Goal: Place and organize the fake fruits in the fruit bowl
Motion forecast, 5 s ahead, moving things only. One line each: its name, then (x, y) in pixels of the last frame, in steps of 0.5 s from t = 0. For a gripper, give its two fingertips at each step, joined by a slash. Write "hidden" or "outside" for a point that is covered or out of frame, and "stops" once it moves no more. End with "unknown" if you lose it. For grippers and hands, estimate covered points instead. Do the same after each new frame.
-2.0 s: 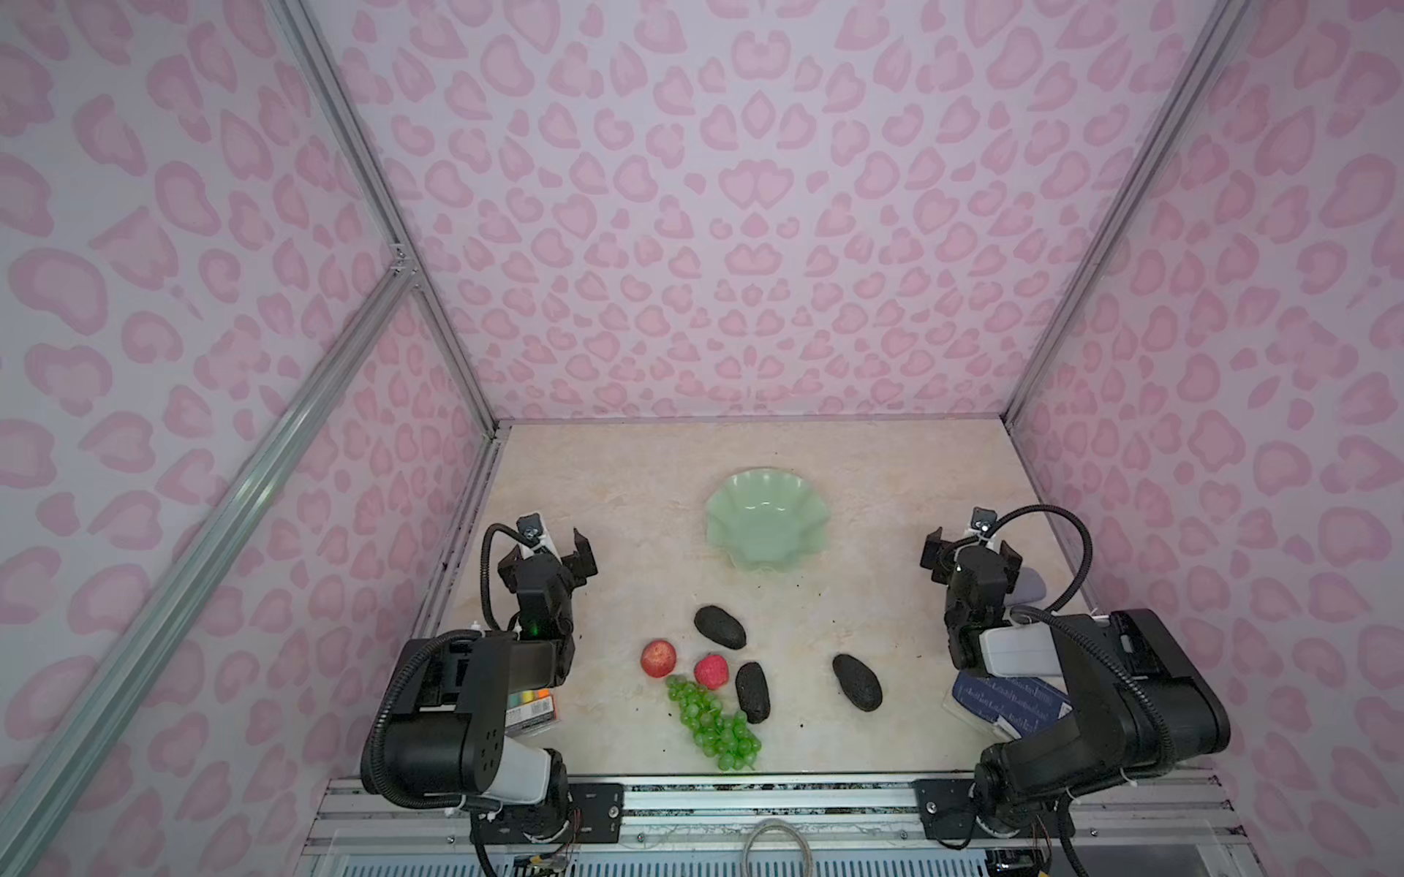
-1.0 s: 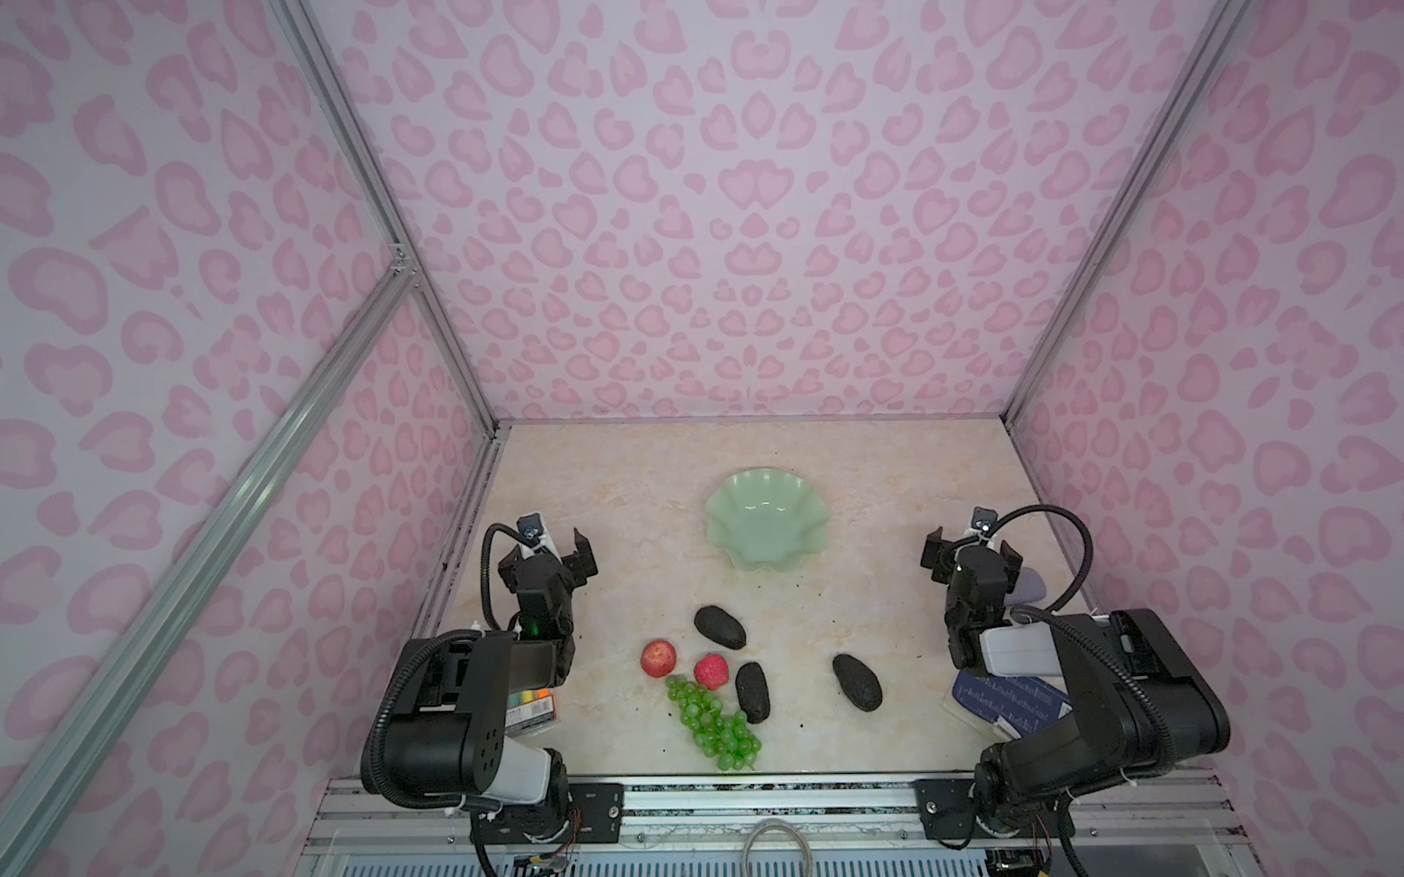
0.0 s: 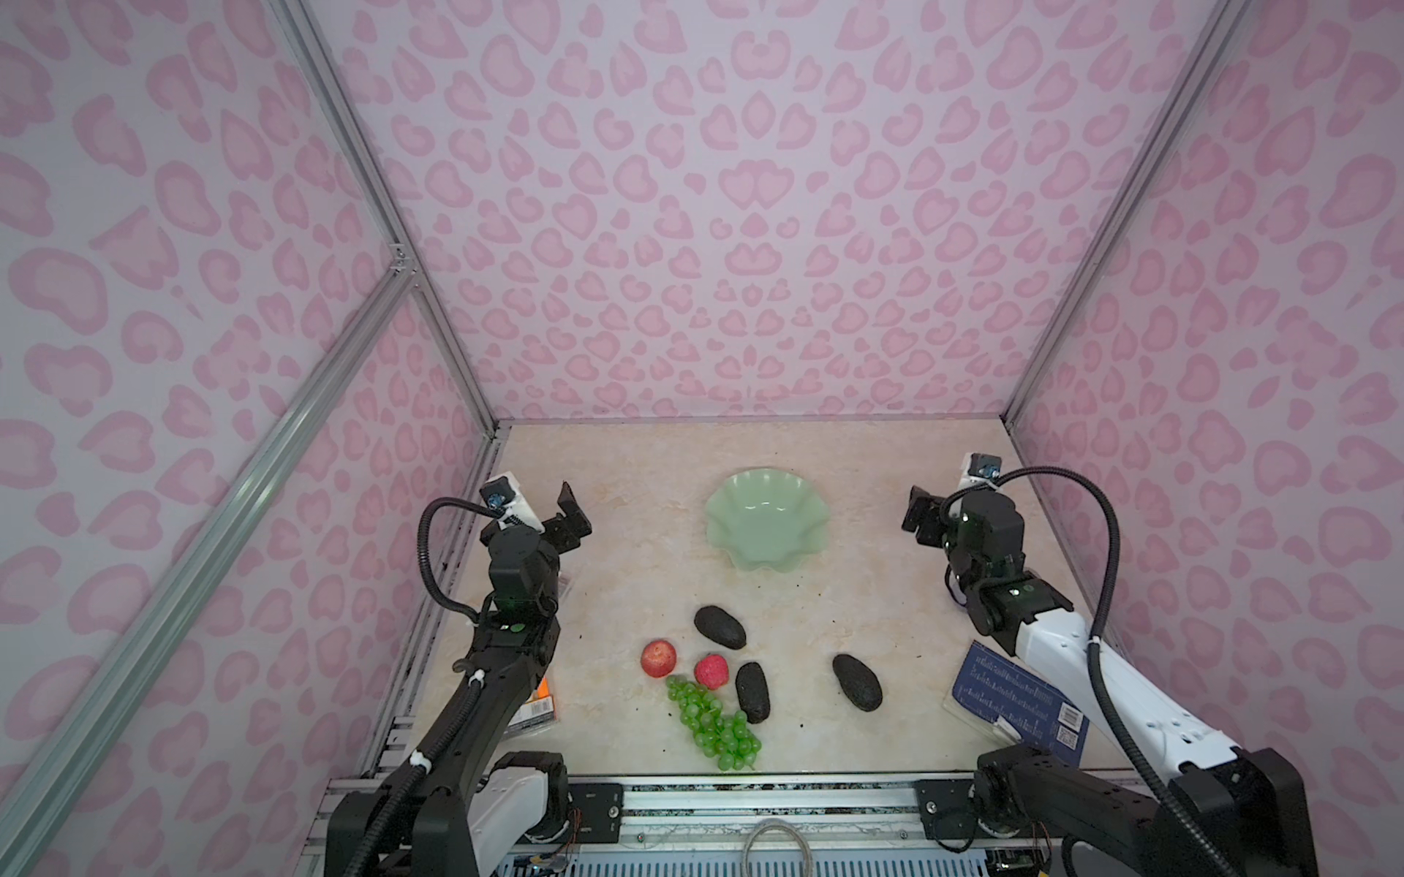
dark avocado: (858, 682) (858, 682) (852, 670) (807, 582) (759, 506) (757, 518) stops
robot's left gripper: (512, 507)/(567, 486) (541, 527)/(591, 508) (544, 531)/(594, 514) (544, 542)/(595, 524) (550, 568)/(598, 549) (606, 602)/(649, 591) (636, 635)/(674, 630) (643, 646)/(667, 644) (647, 616)/(669, 614) (631, 660)/(670, 655) (640, 657)/(667, 654)
robot's right gripper: (912, 490)/(967, 501) (838, 656)/(887, 644) (845, 677)/(867, 672) (794, 559)/(818, 555) (753, 506)/(774, 502) (747, 516)/(780, 508) (772, 495)/(816, 489) (795, 506)/(840, 502) (806, 503)/(851, 501) (813, 510)/(858, 508) (821, 511)/(867, 510)

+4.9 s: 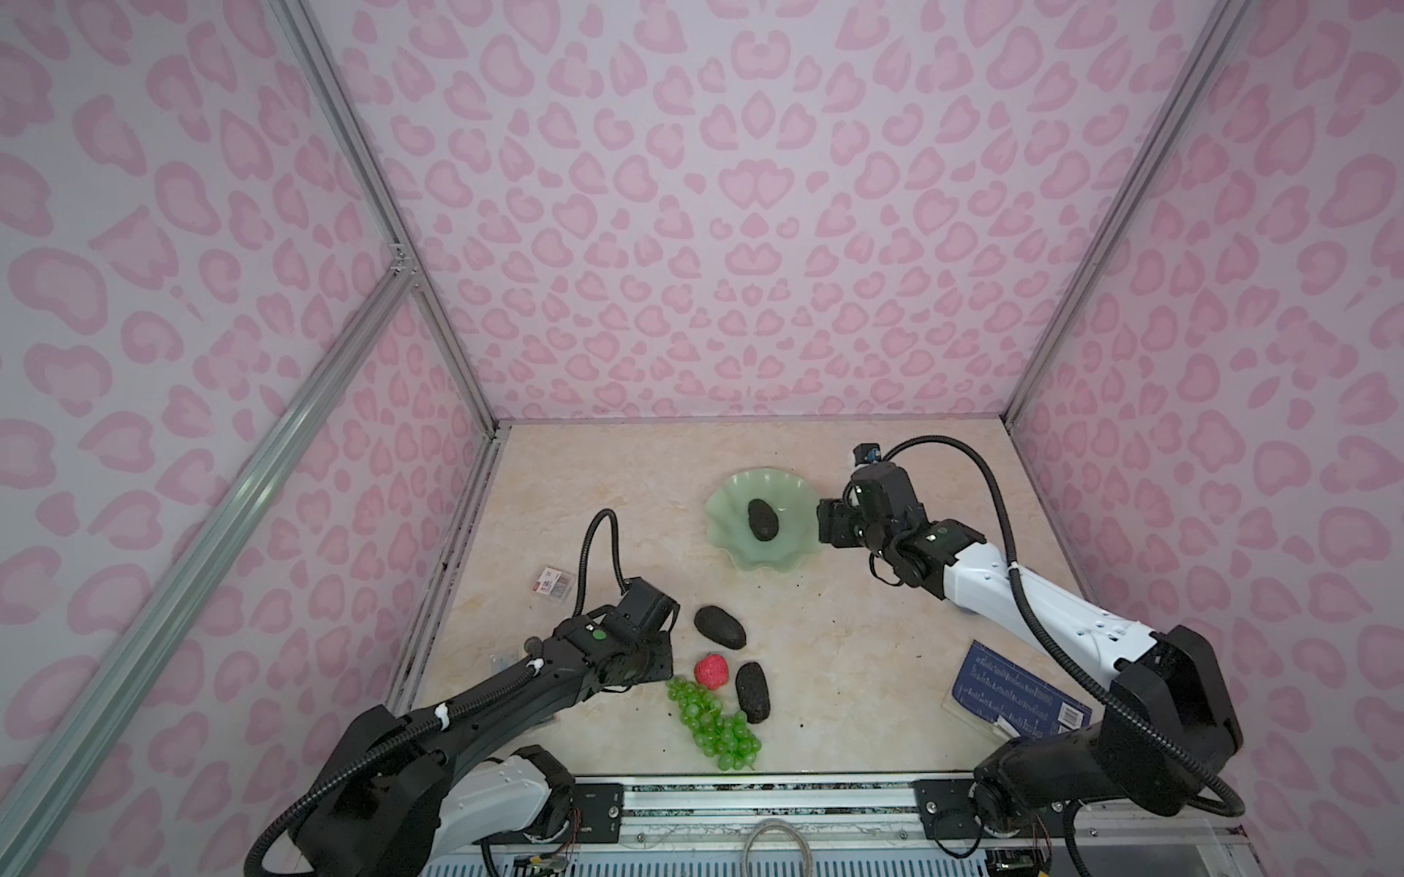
dark avocado: (752, 691) (752, 691) (752, 691) (752, 691) (752, 691) (752, 691) (752, 691) (752, 691) (794, 612) (808, 527) (791, 528)
red apple: hidden (698, 539) (728, 523) hidden (748, 542) stops
robot's left gripper: (640, 662)/(667, 658) (658, 582)/(685, 582) (728, 507)/(752, 513) (735, 512)/(759, 518) (729, 505)/(761, 511) (710, 471)/(746, 477) (597, 520)/(647, 516) (573, 567)/(624, 555) stops
robot's right gripper: (819, 510)/(865, 509) (833, 513)/(880, 513) (859, 525)/(910, 527) (877, 523)/(929, 528) (876, 524)/(928, 529) (835, 560)/(881, 556) (749, 669)/(789, 652) (736, 688)/(765, 674) (775, 630)/(792, 625) (800, 515)/(818, 513) (782, 515)/(811, 514)

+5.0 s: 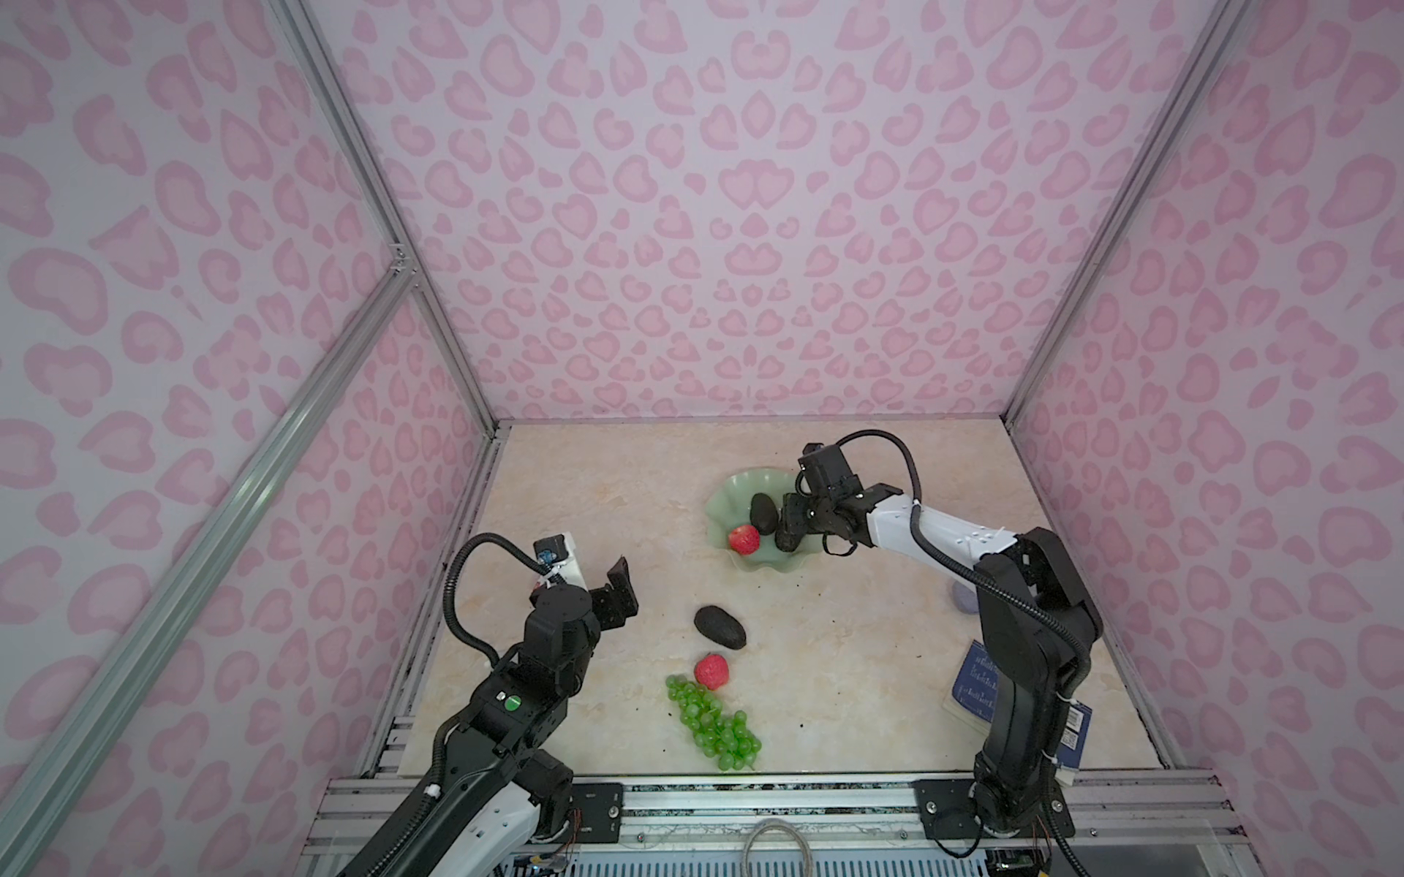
dark avocado: (720, 627) (720, 627) (720, 625) (727, 607) (765, 538) (774, 538) stops
pinkish-red round fruit: (711, 671) (711, 671) (711, 671) (711, 671) (711, 671) (711, 671) (711, 671) (711, 671) (726, 633) (758, 565) (790, 504)
robot's left gripper: (572, 572)/(624, 560) (568, 571)/(622, 560) (570, 575)/(623, 567) (601, 589)/(650, 590) (646, 581)/(691, 590) (651, 580)/(695, 592) (644, 579)/(690, 591) (633, 576)/(680, 587) stops
robot's right gripper: (782, 513)/(811, 513) (739, 583)/(766, 570) (710, 637)/(737, 618) (724, 601)/(739, 593) (778, 520)/(795, 515) (760, 539)/(788, 527) (740, 579)/(769, 561) (707, 667)/(736, 650) (706, 664)/(723, 656) (770, 549)/(787, 545) (783, 487)/(800, 484)

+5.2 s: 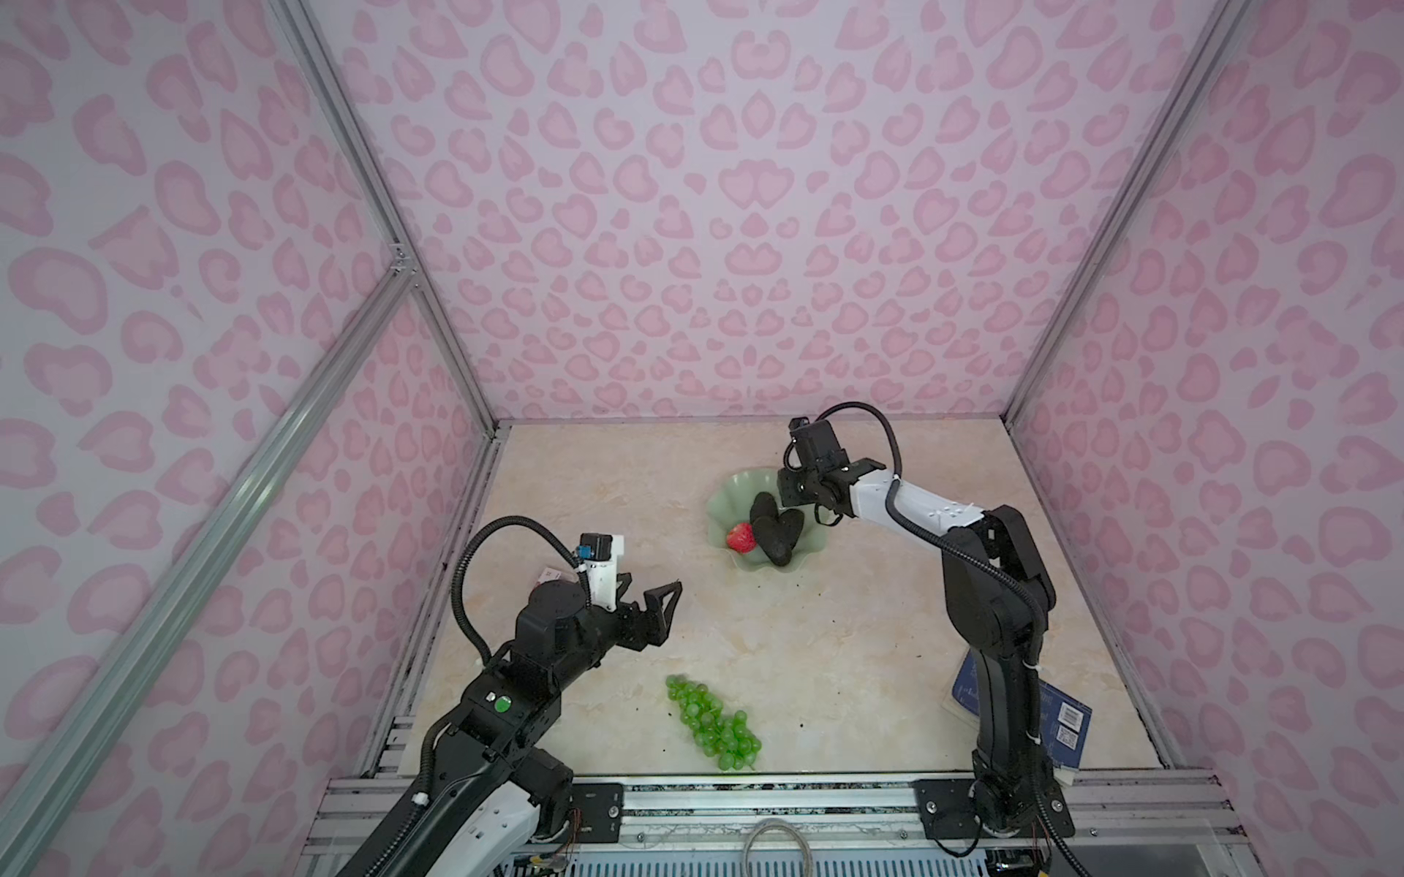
green grape bunch: (713, 724) (713, 724) (713, 724) (713, 724) (714, 718) (717, 688) (732, 579) (750, 520) (755, 504) (746, 511) (733, 520)
robot's right gripper: (782, 485)/(798, 482) (775, 487)/(805, 482) (735, 669)/(762, 632) (721, 750)/(734, 696) (717, 752)/(728, 708) (720, 697)/(726, 686) (718, 580)/(725, 573) (747, 507)/(757, 500) (745, 504)/(761, 496) (736, 512)/(771, 495) (738, 502)/(782, 480)

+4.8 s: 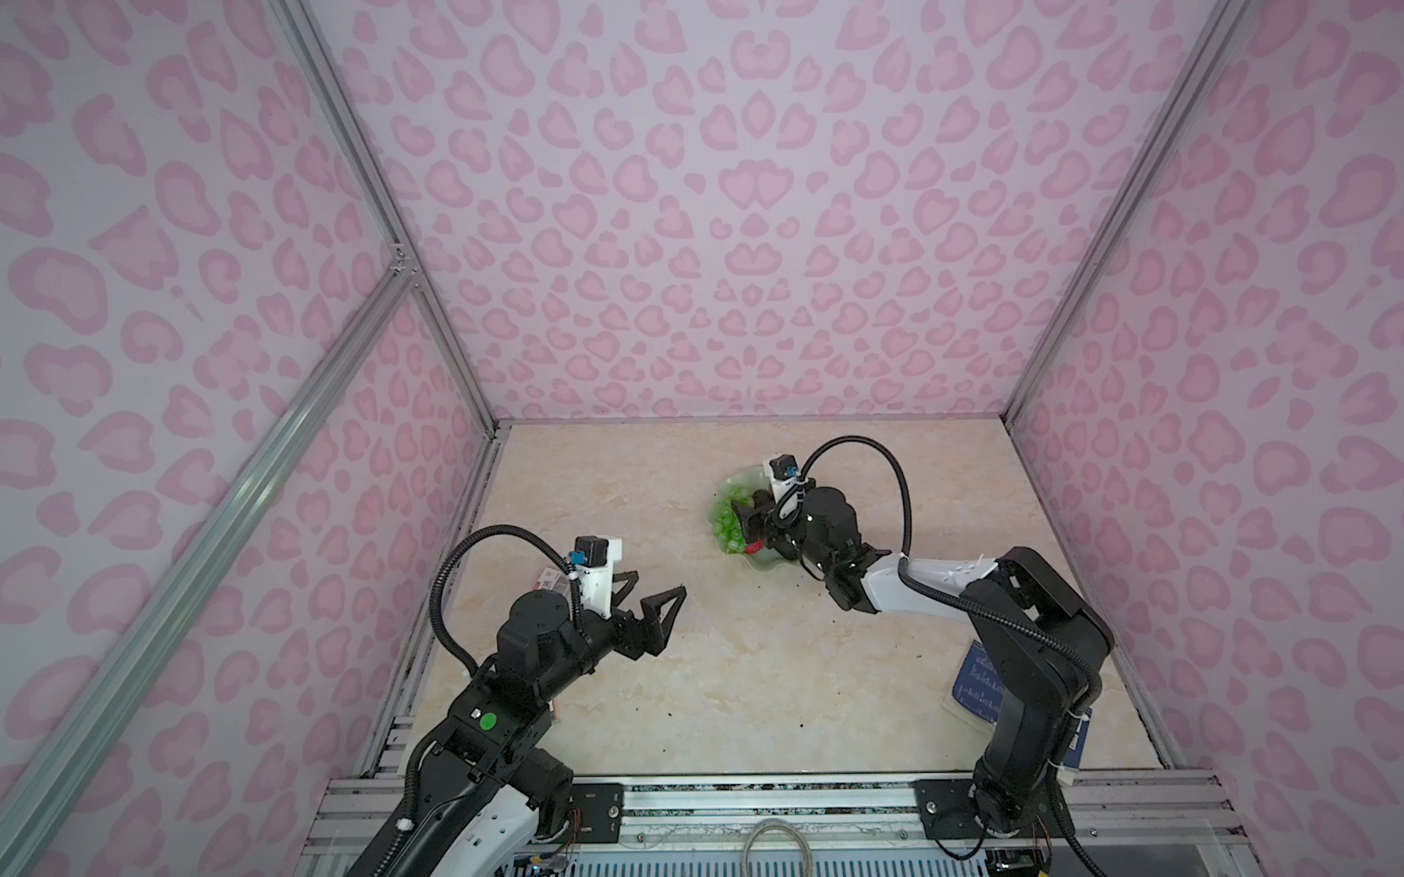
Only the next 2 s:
robot's left gripper: (639, 575)/(684, 591) (628, 570)/(677, 584) (543, 572)/(602, 564) (529, 552)/(586, 541) (524, 546)/(580, 534)
robot's right gripper: (734, 502)/(778, 480) (768, 485)/(816, 465) (917, 516)/(979, 522) (937, 541)/(997, 550) (929, 533)/(988, 542)

